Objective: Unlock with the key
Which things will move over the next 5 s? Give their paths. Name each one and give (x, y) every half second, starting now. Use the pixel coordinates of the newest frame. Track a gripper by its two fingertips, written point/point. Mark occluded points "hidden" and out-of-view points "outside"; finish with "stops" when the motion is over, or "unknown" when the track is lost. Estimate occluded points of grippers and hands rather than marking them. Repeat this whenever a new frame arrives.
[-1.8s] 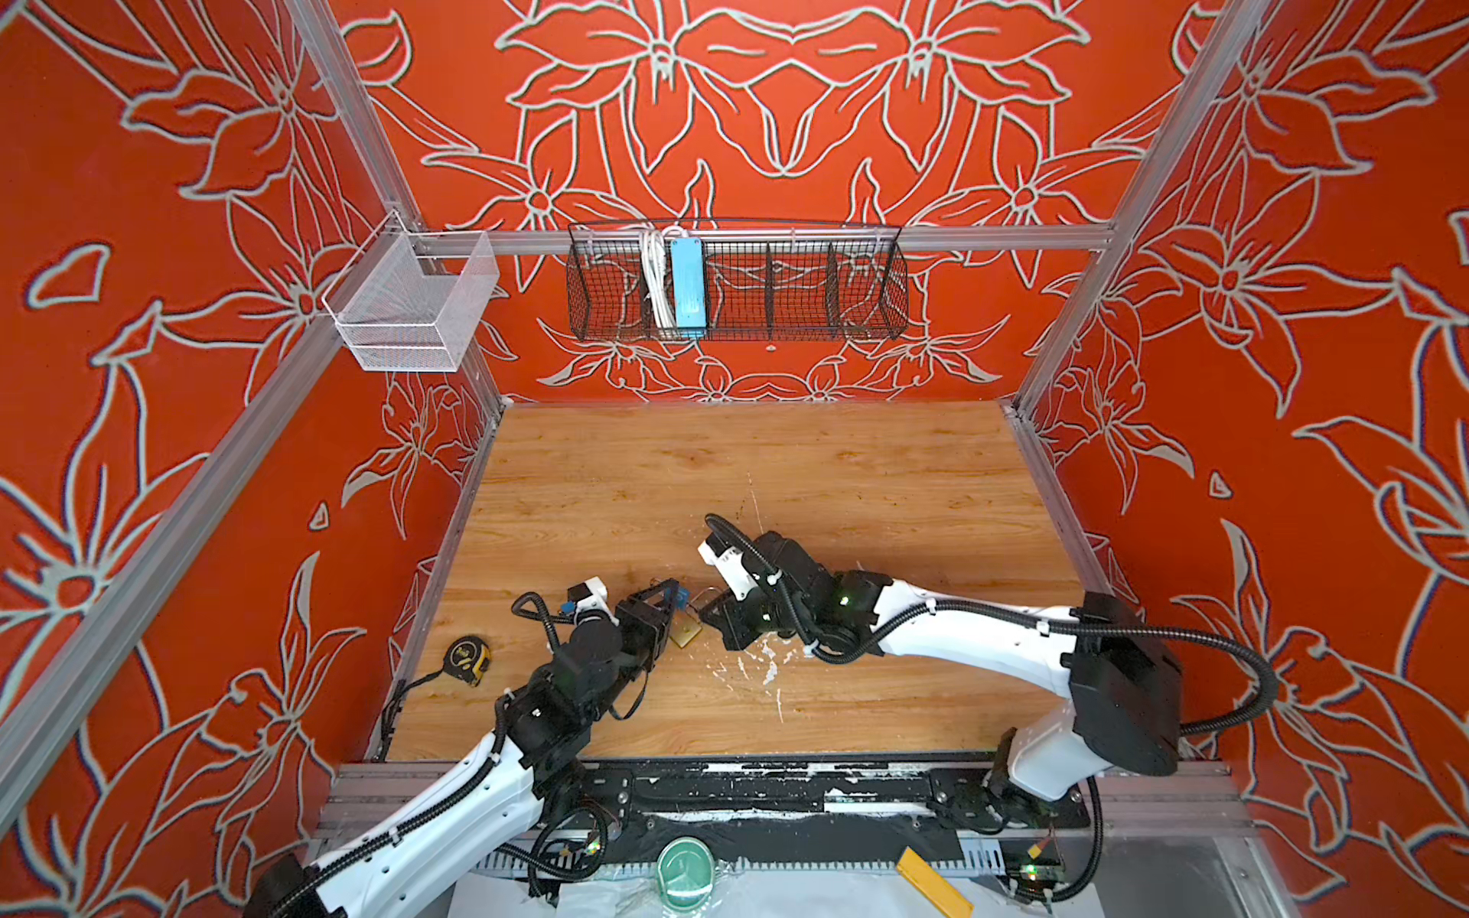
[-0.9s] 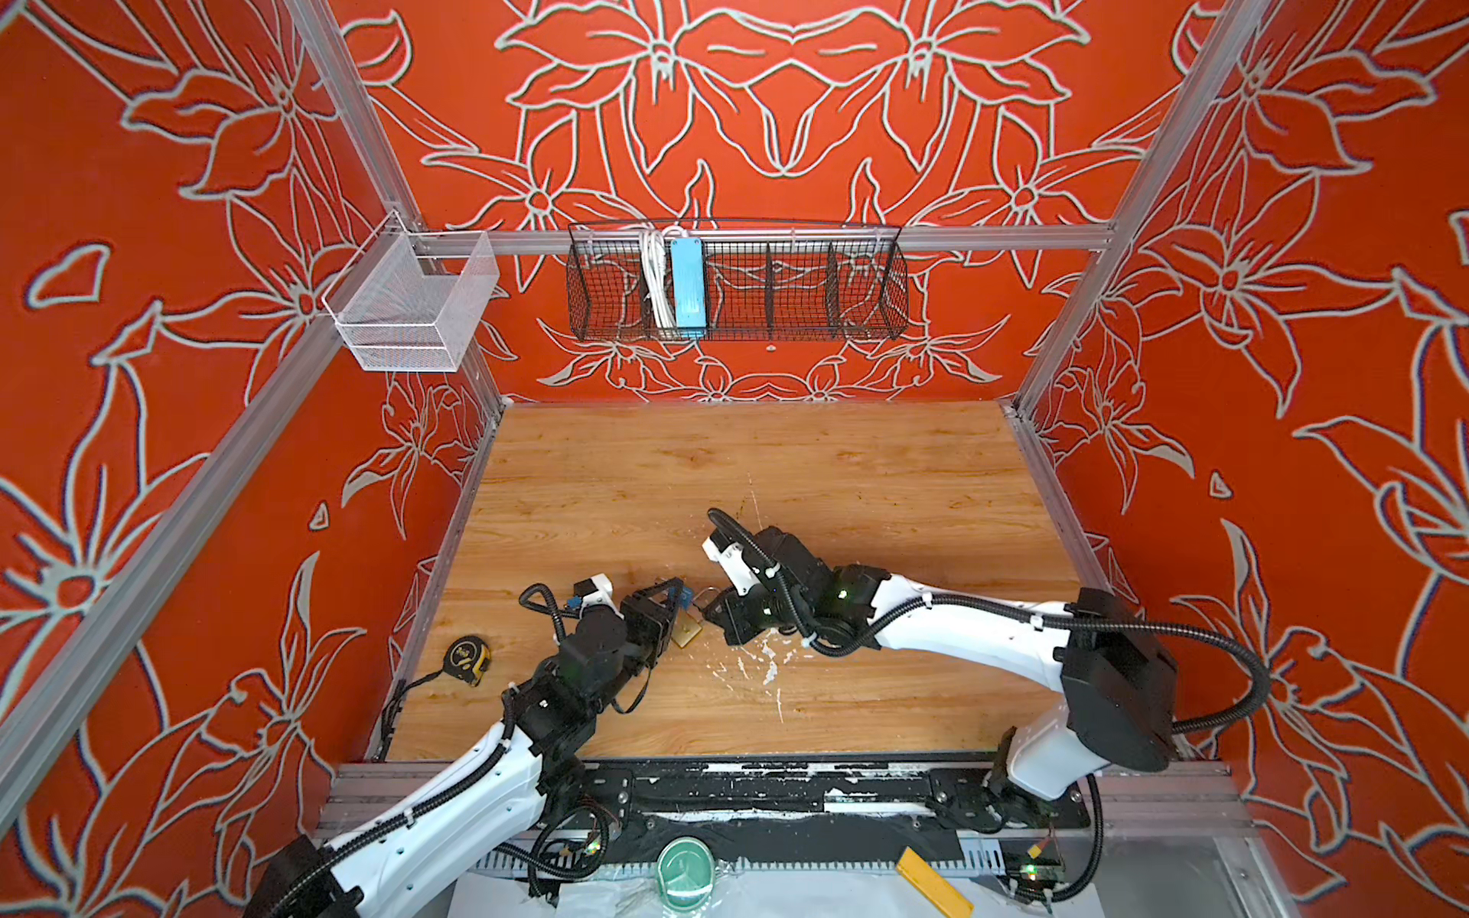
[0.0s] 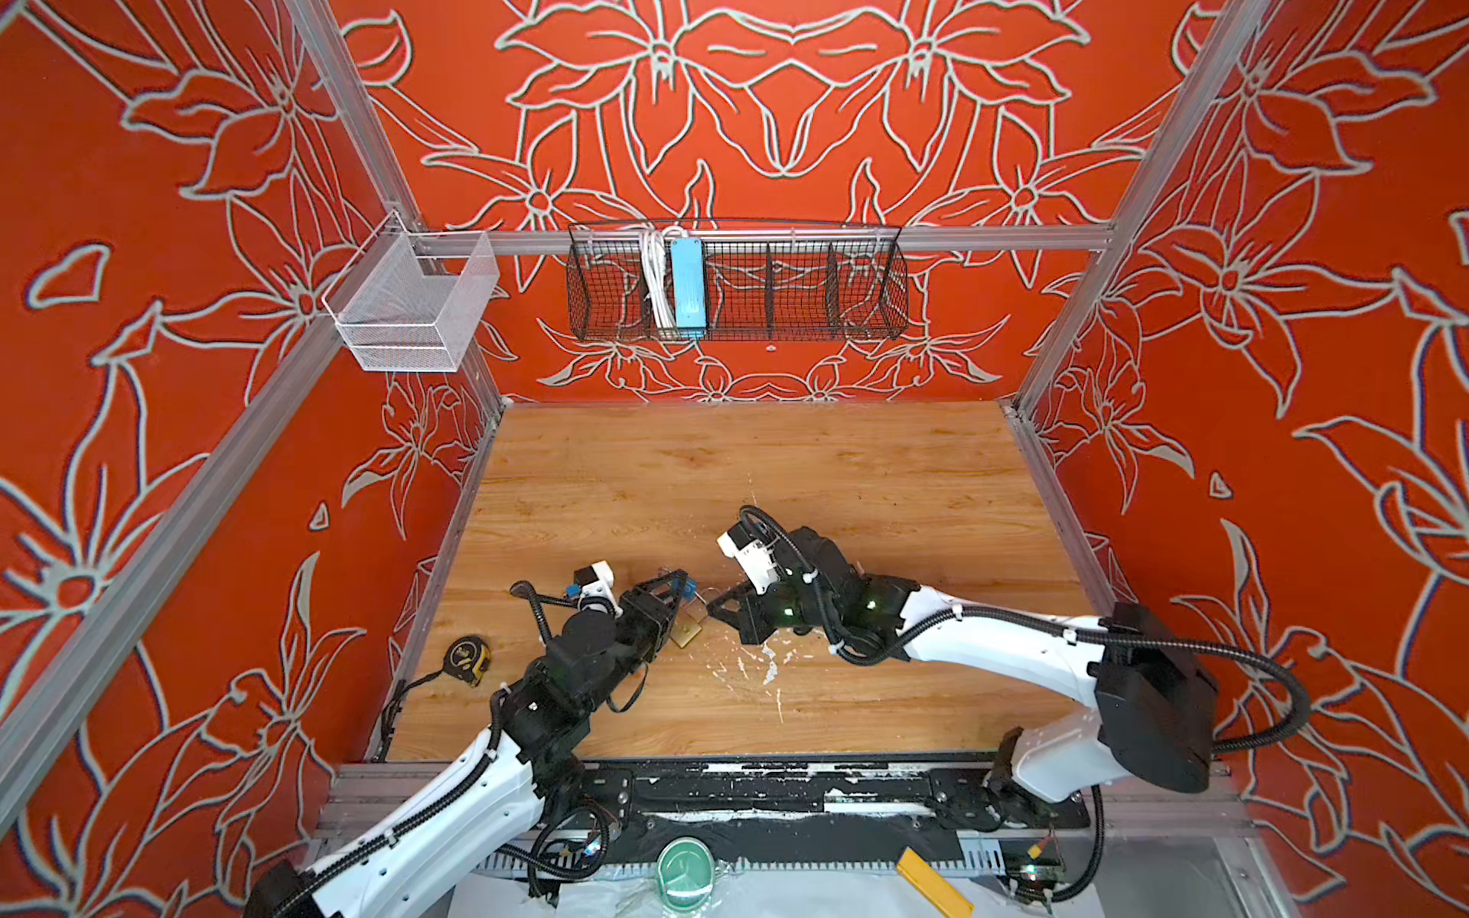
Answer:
blue padlock: (689, 590) (692, 598) (693, 601) (693, 601) (693, 601) (693, 601) (695, 598) (699, 595) (713, 598) (729, 609) (736, 617)
small silver key: (702, 604) (709, 611) (711, 615) (709, 615) (708, 615) (707, 615) (706, 614) (708, 611) (719, 616) (731, 631) (739, 635)
robot's left gripper: (682, 589)/(686, 576) (683, 601)/(686, 587) (688, 605)/(691, 591) (687, 603)/(690, 589) (686, 602)/(689, 588) (687, 604)/(691, 591) (692, 600)/(698, 587) (690, 595)/(698, 582) (706, 594)/(714, 581) (724, 611)/(734, 596) (727, 614)/(740, 601)
robot's right gripper: (709, 609)/(710, 609) (718, 626)/(719, 626) (716, 625)/(717, 624) (714, 628)/(715, 627) (711, 624)/(712, 623) (712, 626)/(713, 625) (715, 624)/(717, 623) (712, 618)/(714, 617) (721, 620)/(723, 620) (733, 638)/(734, 638) (742, 645)/(743, 645)

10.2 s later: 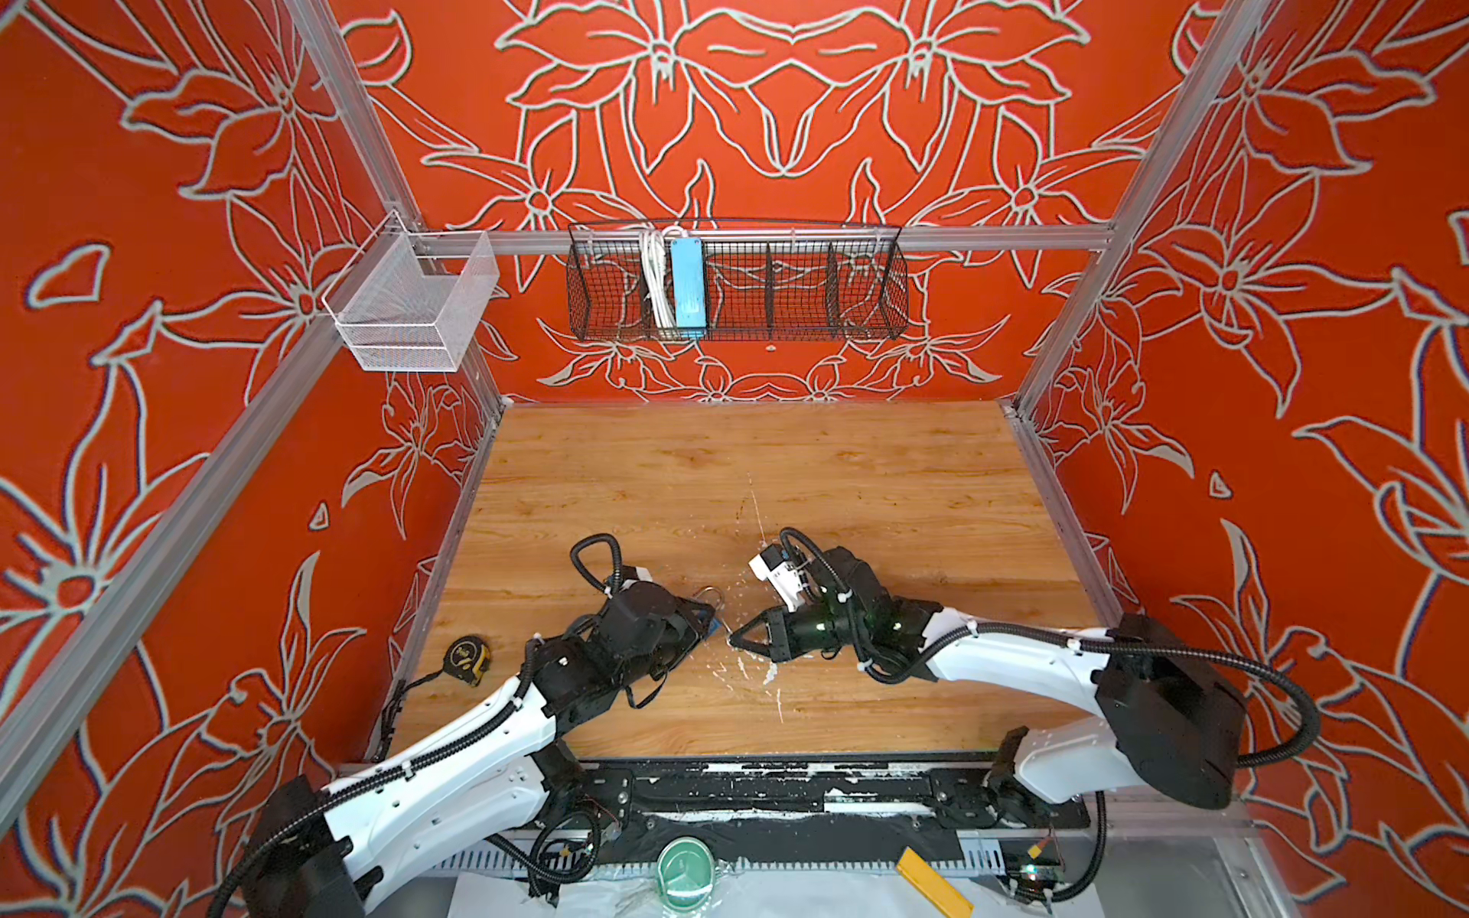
robot's left gripper: (699, 624)/(711, 611) (691, 625)/(703, 611) (691, 624)/(703, 611) (690, 626)/(701, 612) (692, 627)/(704, 615) (703, 631)/(716, 620) (704, 625)/(717, 613) (715, 614)/(730, 604) stops

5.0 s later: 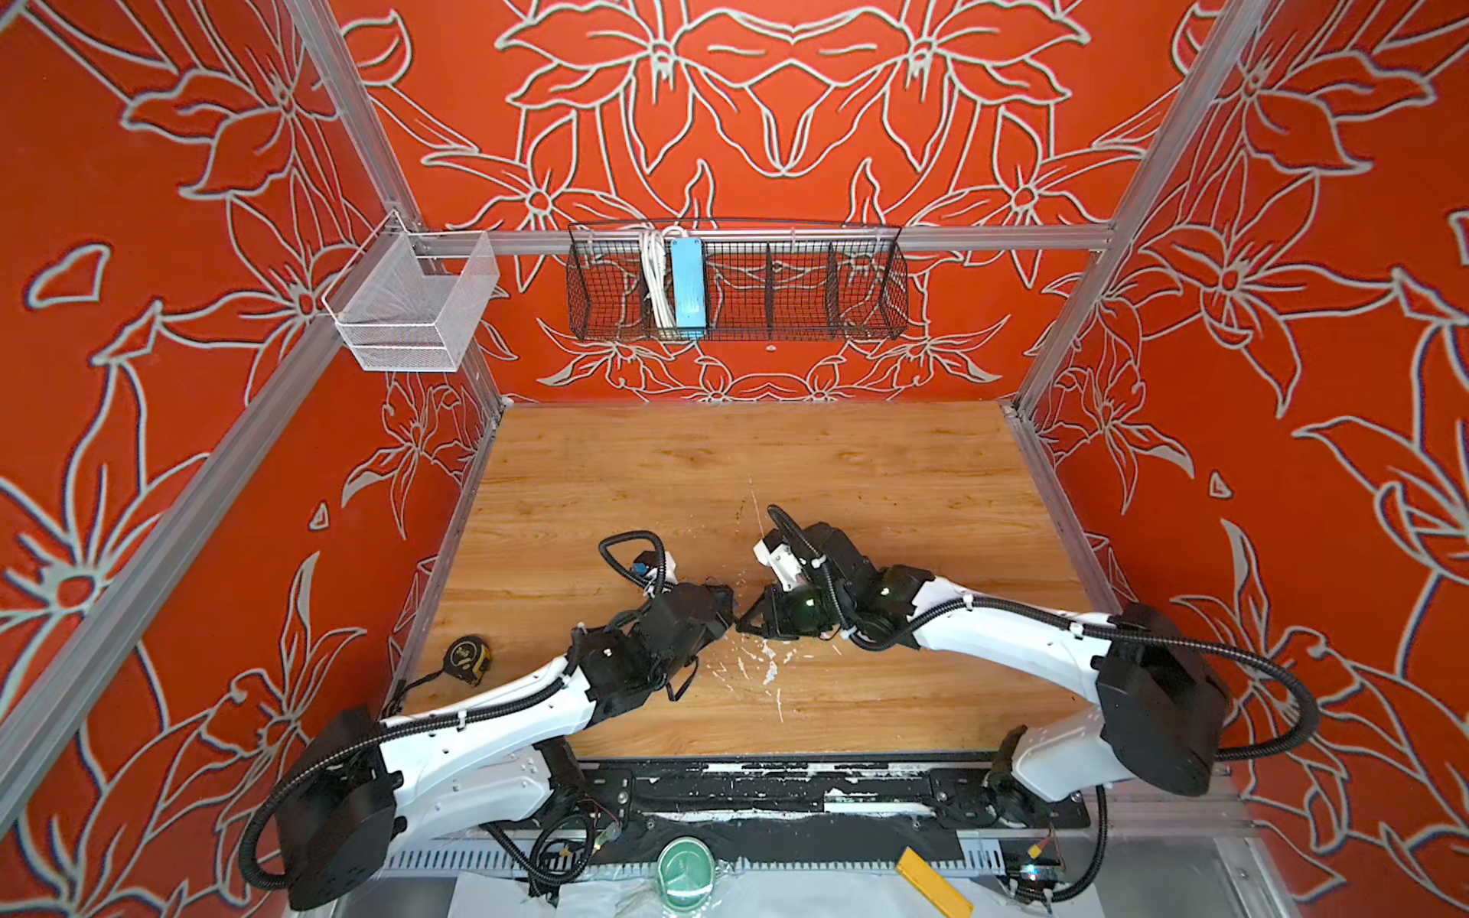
robot's right gripper: (741, 621)/(742, 621) (728, 623)/(730, 623) (727, 625)/(729, 625) (727, 623)/(728, 623) (726, 616)/(728, 616) (724, 610)/(733, 610) (728, 597)/(736, 595) (730, 634)/(737, 631) (722, 648)/(726, 646) (720, 642)/(721, 642) (715, 639)/(716, 638)

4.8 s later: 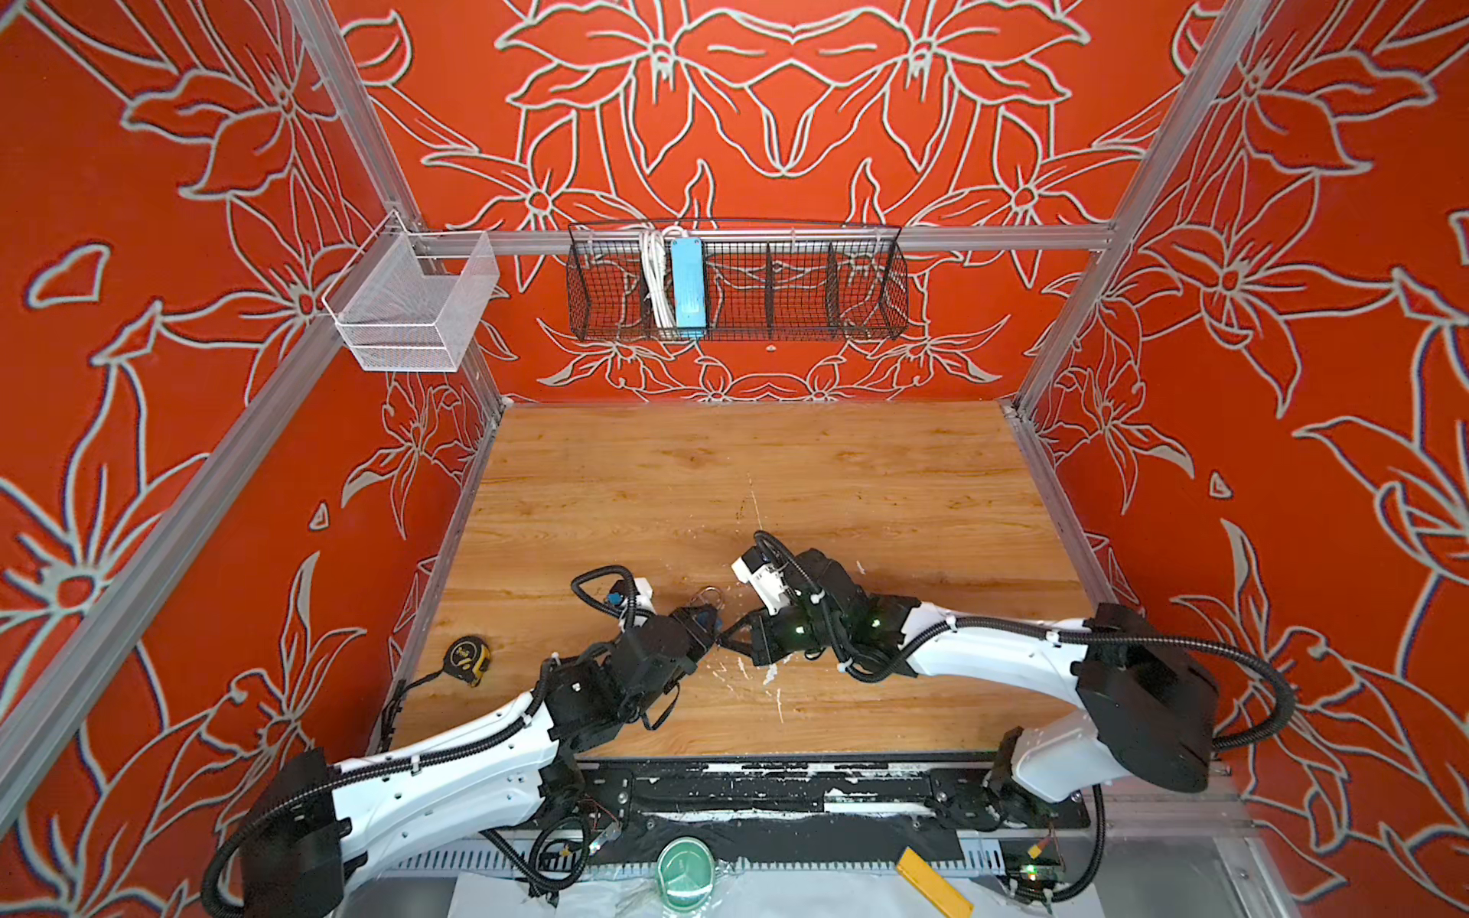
blue padlock: (707, 608) (697, 603) (689, 597) (689, 591) (705, 588) (728, 593) (740, 591) (748, 588) (748, 580) (750, 564) hidden
small silver key: (714, 636) (705, 631) (698, 624) (696, 622) (741, 596) (749, 582) (749, 576) (751, 571) (757, 564) (771, 573) (790, 604)
robot's left gripper: (704, 624)/(715, 612) (692, 613)/(702, 604) (691, 603)/(700, 598) (691, 597)/(698, 595) (701, 591)/(711, 590) (723, 594)/(731, 595) (739, 590)/(745, 593) (747, 589)/(752, 592) (743, 582)/(751, 583) (741, 566)/(753, 566) (755, 509)/(773, 510)
robot's right gripper: (719, 643)/(720, 643) (704, 632)/(704, 632) (701, 625)/(702, 625) (699, 622)/(700, 623) (738, 603)/(749, 599) (752, 584)/(763, 579) (747, 578)/(755, 571) (740, 570)/(746, 564) (751, 560)/(763, 558) (765, 558)/(781, 556) (818, 575)/(843, 571)

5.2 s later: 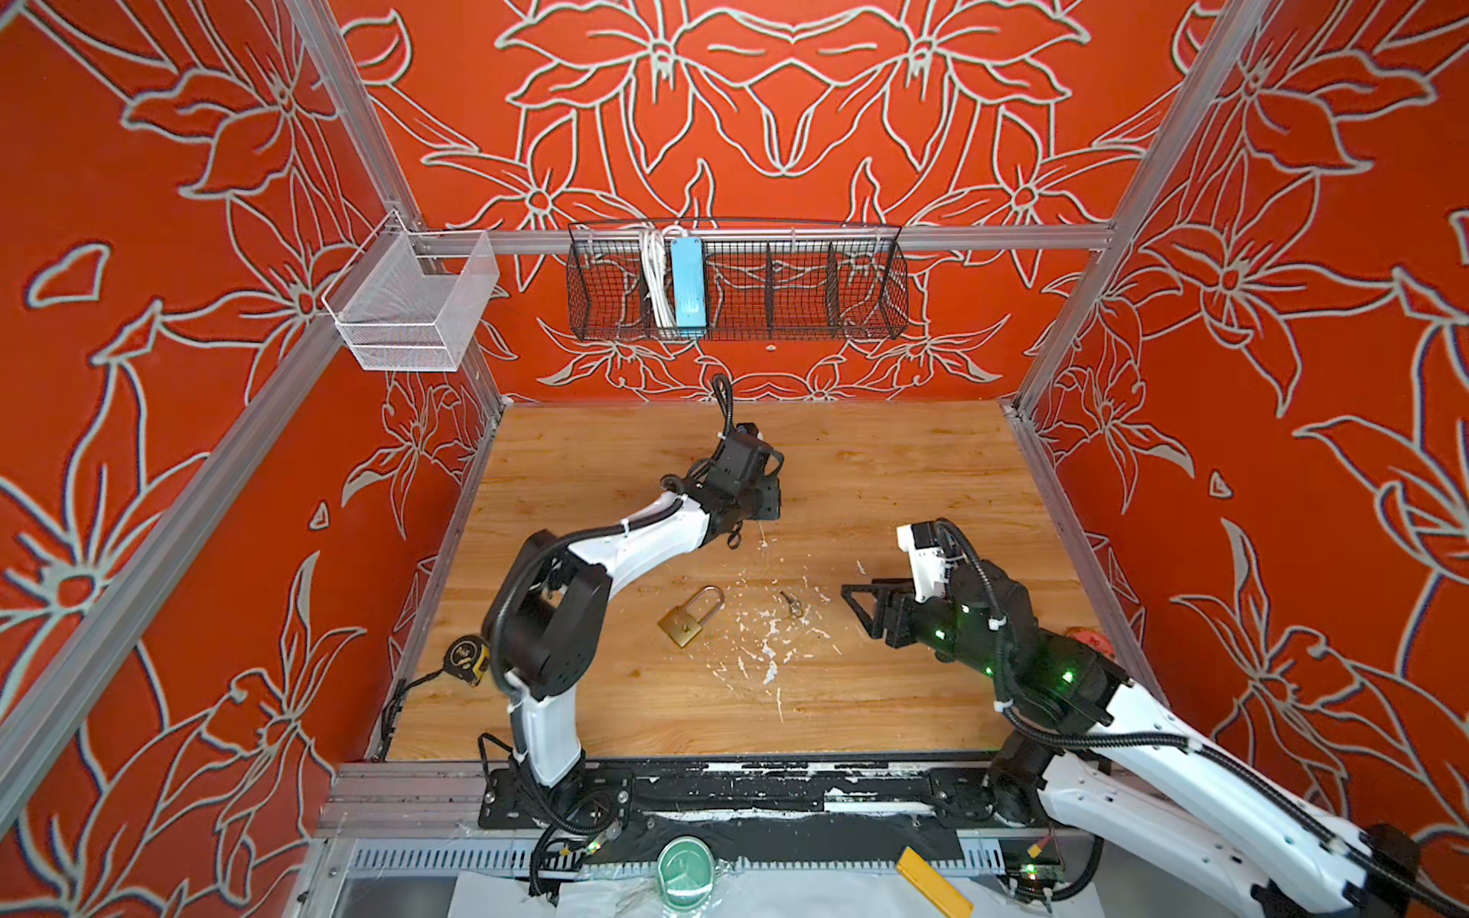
robot's left gripper: (757, 492)/(774, 492) (762, 484)/(777, 481) (743, 478)/(756, 474) (733, 485)/(747, 481) (705, 482)/(720, 480) (698, 486)/(721, 482) (683, 518)/(724, 508) (697, 606)/(735, 595) (683, 626)/(717, 611) (681, 628)/(715, 611) (699, 628)/(728, 606)
robot's right gripper: (844, 589)/(872, 584) (852, 602)/(883, 596) (852, 604)/(884, 599) (848, 601)/(880, 596) (856, 602)/(889, 596) (866, 606)/(900, 600) (853, 615)/(891, 612) (797, 602)/(822, 595) (786, 618)/(806, 609) (796, 611)/(805, 607) (809, 612)/(811, 612)

